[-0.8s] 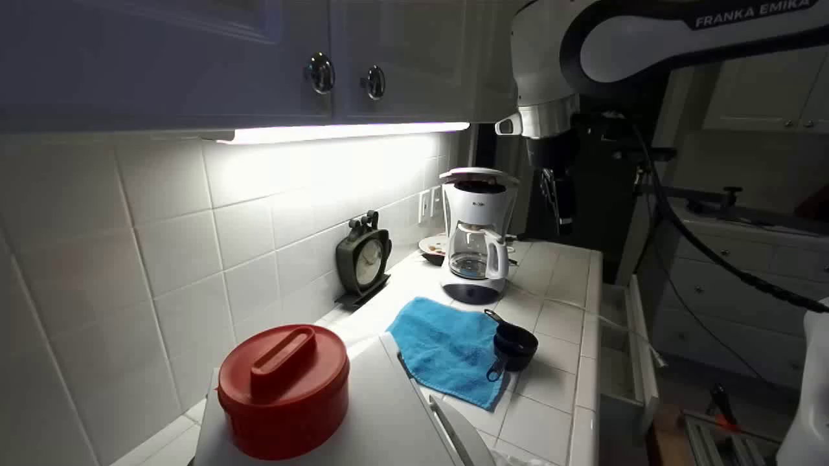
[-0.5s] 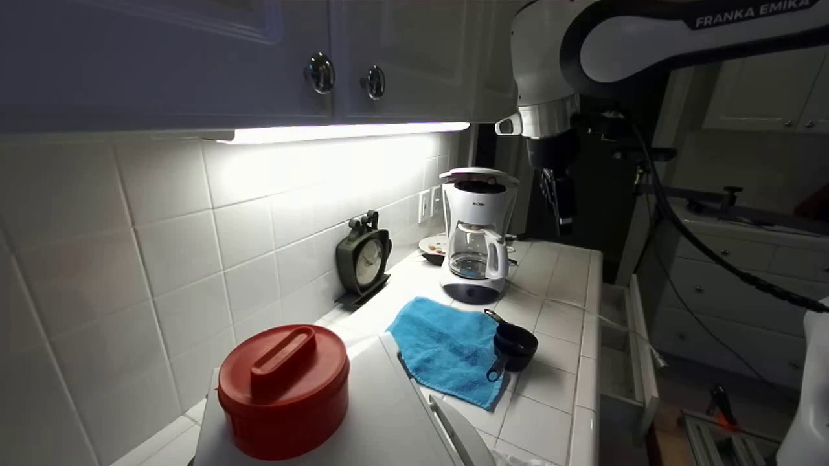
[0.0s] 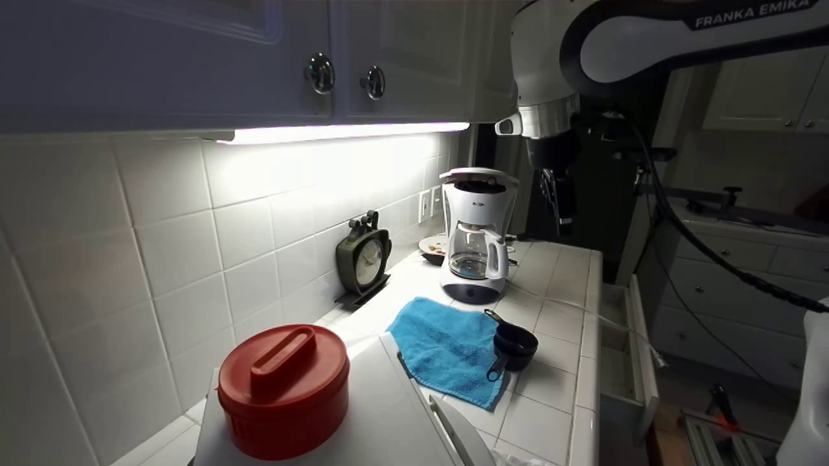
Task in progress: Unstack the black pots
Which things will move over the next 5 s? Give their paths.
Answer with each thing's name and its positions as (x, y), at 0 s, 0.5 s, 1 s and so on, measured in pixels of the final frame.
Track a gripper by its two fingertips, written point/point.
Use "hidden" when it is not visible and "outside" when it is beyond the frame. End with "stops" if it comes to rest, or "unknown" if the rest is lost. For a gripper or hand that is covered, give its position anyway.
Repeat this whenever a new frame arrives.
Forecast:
gripper: (554, 212)/(564, 233) (554, 212)/(564, 233) (538, 212)/(544, 236) (519, 240)/(513, 264) (512, 250)/(503, 274) (517, 254)/(504, 276) (520, 284)/(497, 294) (517, 304)/(486, 310) (509, 315)/(477, 321) (505, 324)/(482, 328) (497, 325)/(489, 326)

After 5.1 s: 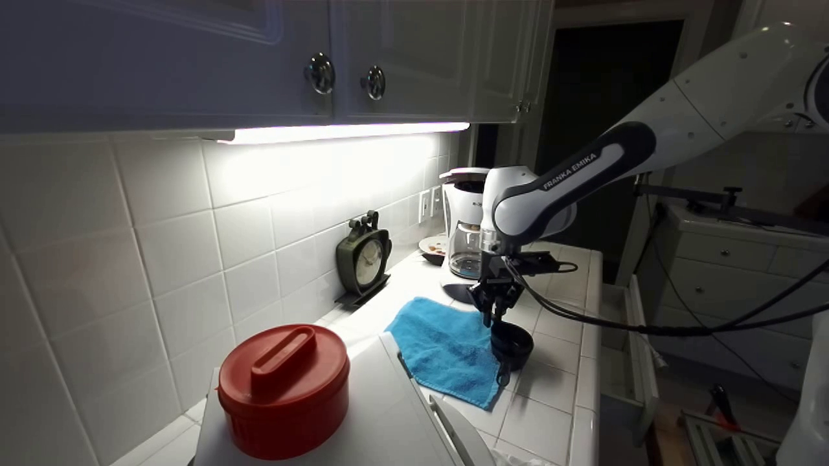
small black pot: (509, 338) (507, 321) (501, 309) (487, 305) (479, 316) (471, 326) stops
gripper: (497, 324)/(489, 325) (497, 311)/(488, 312) (489, 290)/(480, 291) (477, 292)/(469, 293) (468, 304)/(460, 305) (472, 303)/(447, 304) (480, 291)/(444, 291) (481, 295)/(443, 295) (498, 286)/(466, 292) (516, 275)/(491, 287) (507, 270)/(485, 282)

